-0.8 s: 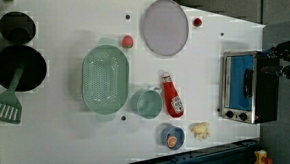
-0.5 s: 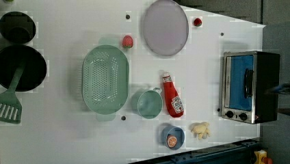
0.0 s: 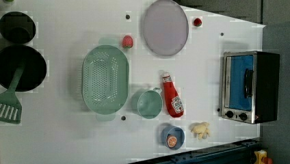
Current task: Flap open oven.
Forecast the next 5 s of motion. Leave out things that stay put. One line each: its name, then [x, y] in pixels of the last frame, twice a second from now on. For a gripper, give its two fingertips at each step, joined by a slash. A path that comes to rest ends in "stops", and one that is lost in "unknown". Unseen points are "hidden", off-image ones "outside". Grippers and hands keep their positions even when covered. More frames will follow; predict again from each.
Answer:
blue oven door with black handle: [240, 83] [240, 83] [240, 83] [240, 83] [240, 83] [240, 83] [240, 83] [239, 83] [236, 83] [227, 83] [219, 83]
robot gripper: outside [273, 100]/[273, 97] [271, 103]/[271, 101] [271, 98]/[271, 96] [268, 92]/[268, 90] [257, 88]/[257, 86] [250, 87]/[250, 85] [245, 87]/[245, 85] [238, 86]/[238, 84] [223, 85]/[223, 83] [210, 87]/[210, 84]

